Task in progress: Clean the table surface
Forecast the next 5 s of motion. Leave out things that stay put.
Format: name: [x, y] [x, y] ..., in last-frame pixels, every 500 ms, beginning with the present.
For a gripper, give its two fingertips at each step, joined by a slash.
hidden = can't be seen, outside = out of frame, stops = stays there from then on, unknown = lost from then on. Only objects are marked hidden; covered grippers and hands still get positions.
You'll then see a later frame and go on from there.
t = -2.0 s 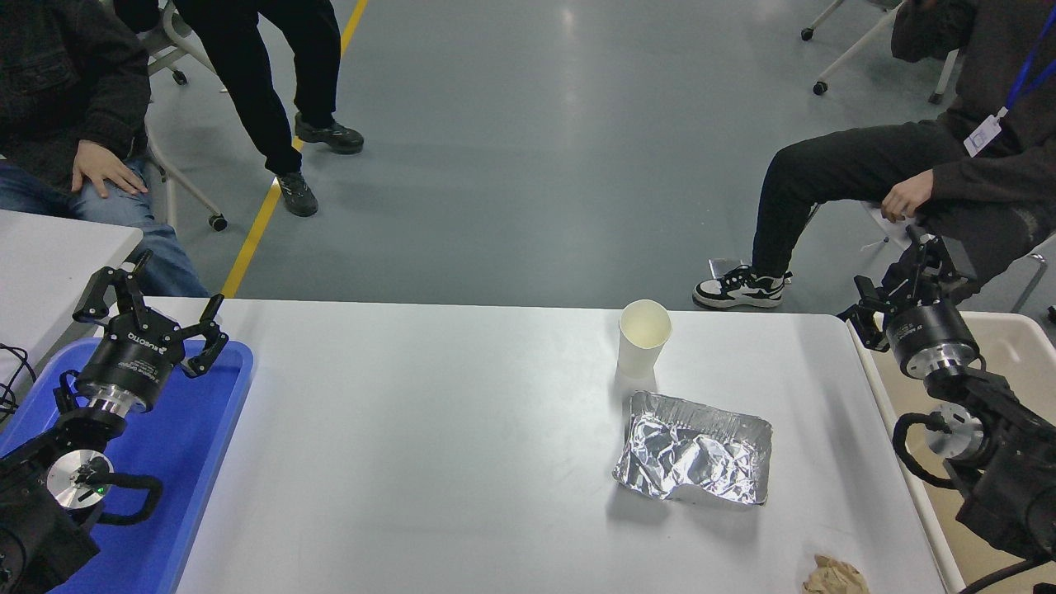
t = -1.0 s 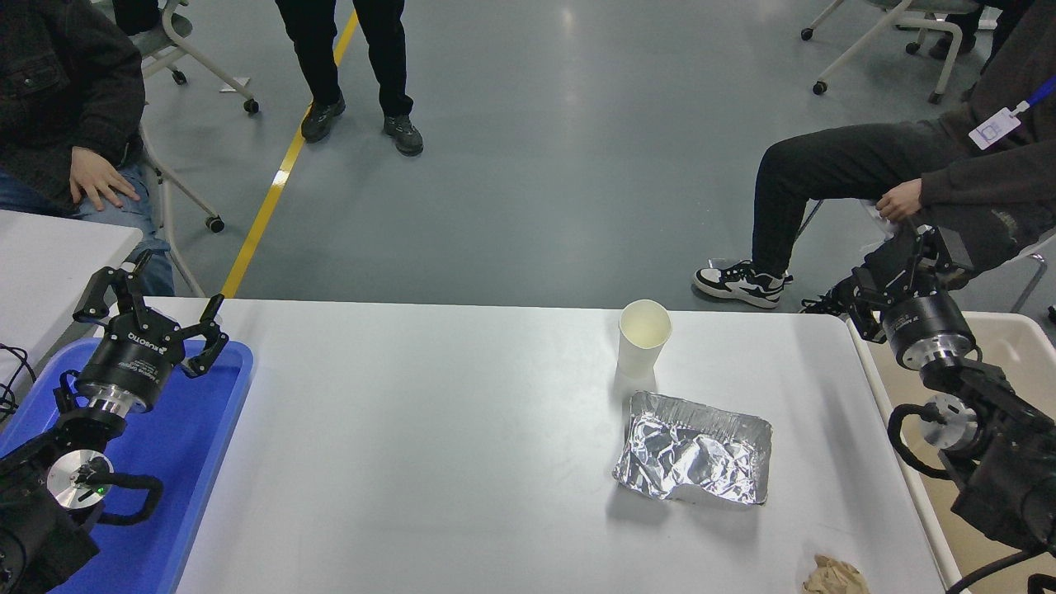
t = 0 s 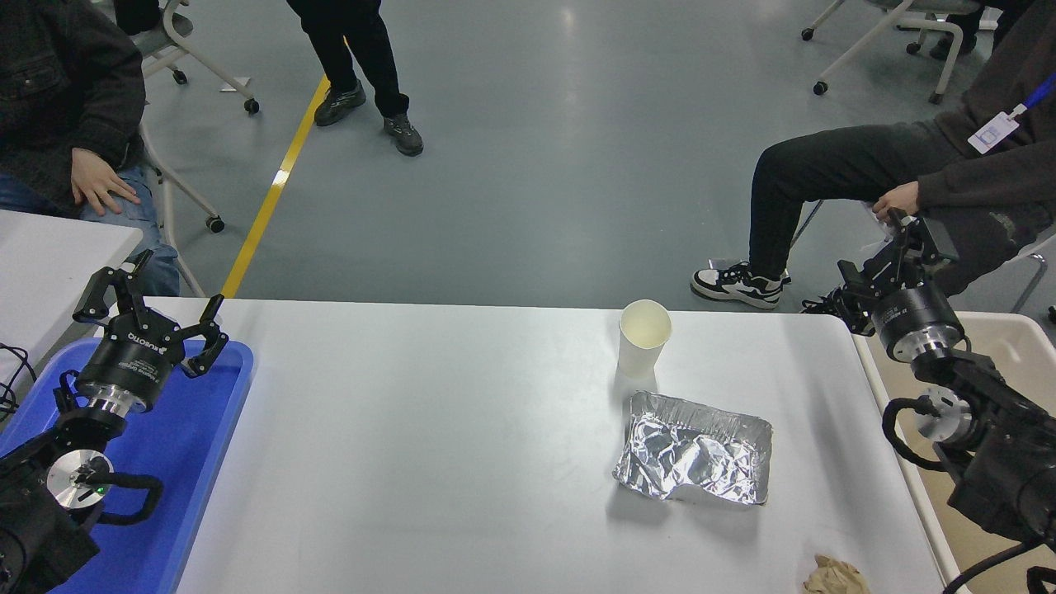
robot's right gripper: [898, 206]/[850, 253] [870, 193]/[832, 246] [796, 159]/[786, 218] [709, 167]/[729, 218] [611, 257]/[660, 276] [643, 295]/[698, 300] [667, 327]/[722, 331] [647, 308]/[699, 320] [630, 316]/[681, 328] [633, 335]/[682, 343] [637, 337]/[675, 343]

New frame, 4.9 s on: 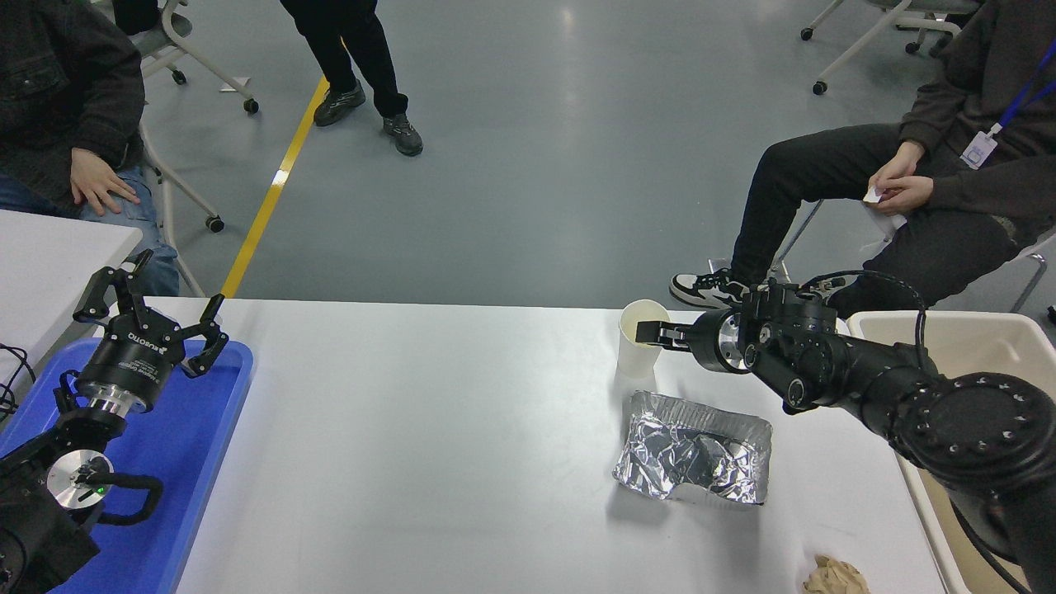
white paper cup: [642, 338] [643, 338] [635, 336] [605, 319] [582, 309] [653, 278] [783, 276] [918, 317] [1005, 375] [1013, 416] [999, 426]
robot's right gripper: [636, 336]/[677, 343] [654, 340]/[654, 340] [651, 338]/[651, 338] [619, 318]/[619, 318] [584, 306]/[584, 306] [655, 264]/[655, 264] [786, 271]/[786, 271] [929, 309]/[929, 309] outside [1033, 425]/[1033, 425] [1019, 426]/[1019, 426]

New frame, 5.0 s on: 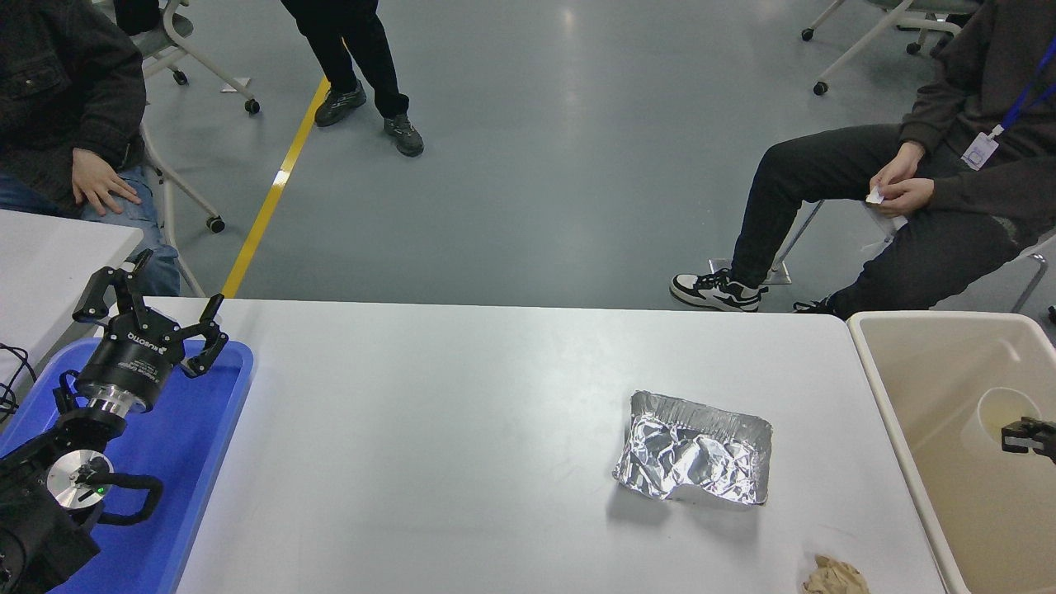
robot's right gripper: [1019, 426]/[1019, 426] [1027, 427]/[1027, 427] [1000, 429]/outside [1005, 419]/outside [1011, 363]/outside [998, 286]/[1019, 341] [934, 260]/[893, 316] [885, 235]/[832, 286] [873, 230]/[823, 279] [849, 236]/[813, 290] [754, 277]/[757, 329]

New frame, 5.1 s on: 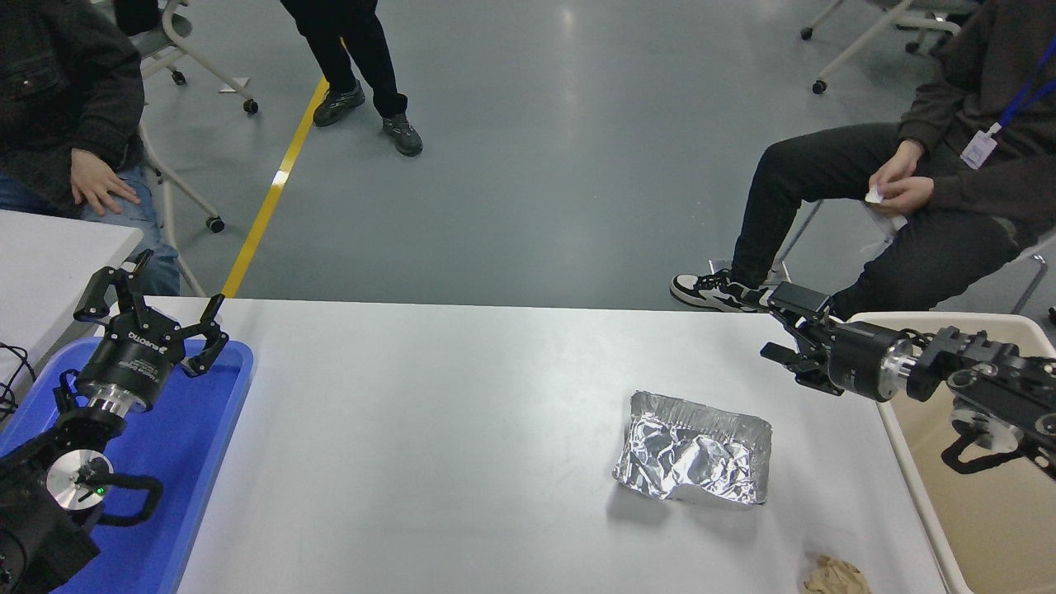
aluminum foil tray: [695, 449] [695, 449] [695, 449] [695, 449] [695, 449] [695, 449] [691, 460] [682, 456] [691, 435] [746, 383] [819, 339]
robot's right gripper: [744, 289]/[756, 338] [750, 335]/[795, 368] [733, 403]/[794, 426] [735, 457]/[800, 473] [726, 459]/[781, 474] [740, 471]/[755, 475] [747, 469]/[747, 469] [738, 465]/[738, 465] [747, 440]/[747, 440] [798, 388]/[798, 388] [869, 342]/[869, 342]

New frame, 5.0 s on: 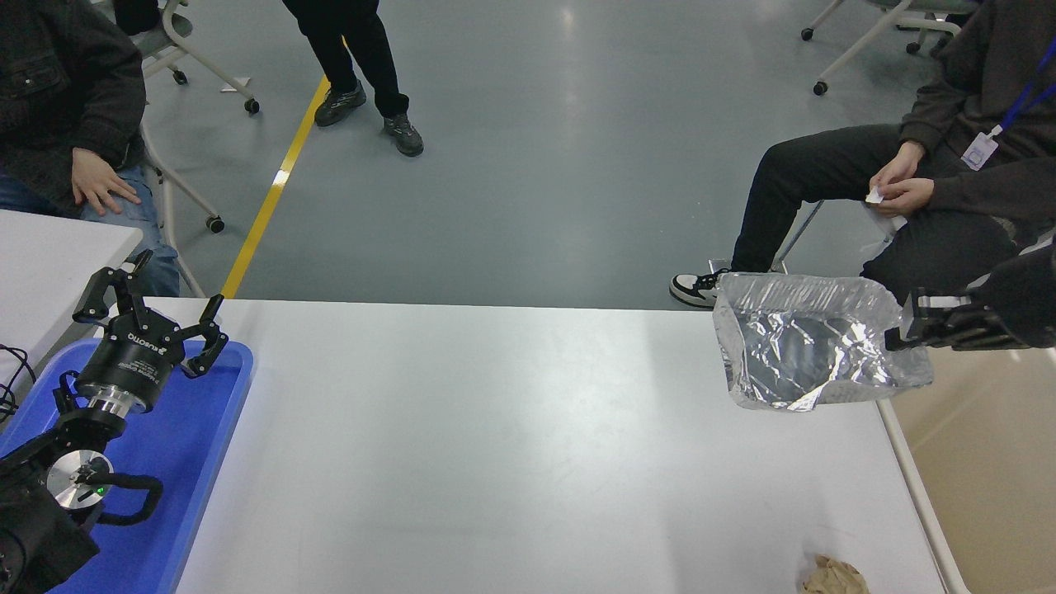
aluminum foil tray: [817, 340] [901, 309] [972, 308] [999, 342] [1002, 389] [1023, 409] [1021, 417] [1010, 417] hidden hidden hidden
robot's right gripper: [866, 343]/[866, 343] [959, 319]/[959, 319] [1049, 325]/[1049, 325] outside outside outside outside outside outside outside outside

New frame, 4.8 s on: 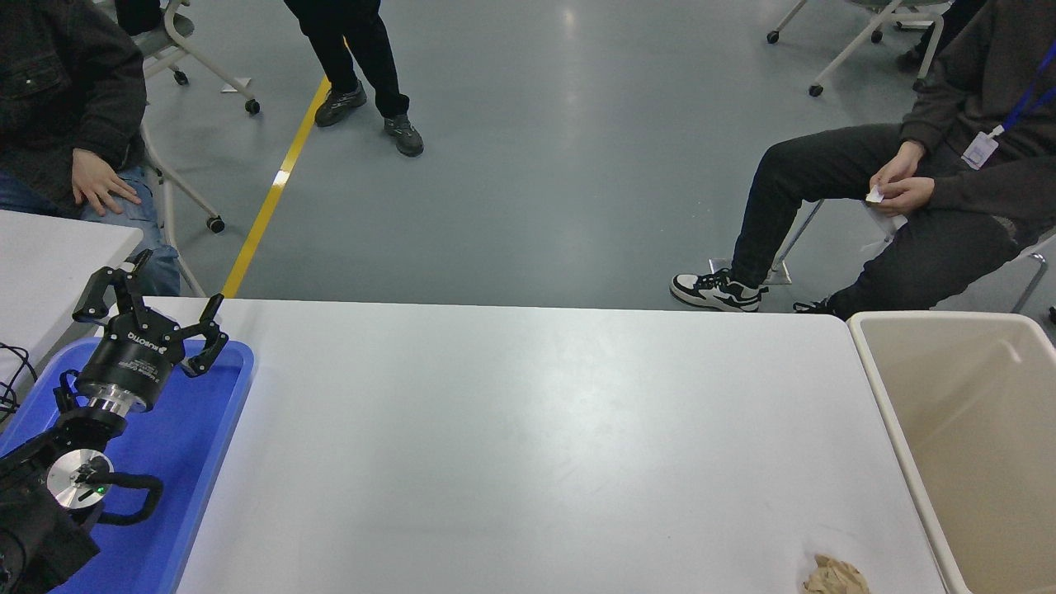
robot's right gripper: outside outside [972, 265]/[926, 322] [888, 207]/[831, 258] [878, 200]/[823, 252] [915, 213]/[864, 273] [897, 263]/[867, 333] [925, 365]/[928, 445] [920, 493]/[943, 590] [906, 556]/outside [843, 559]/outside

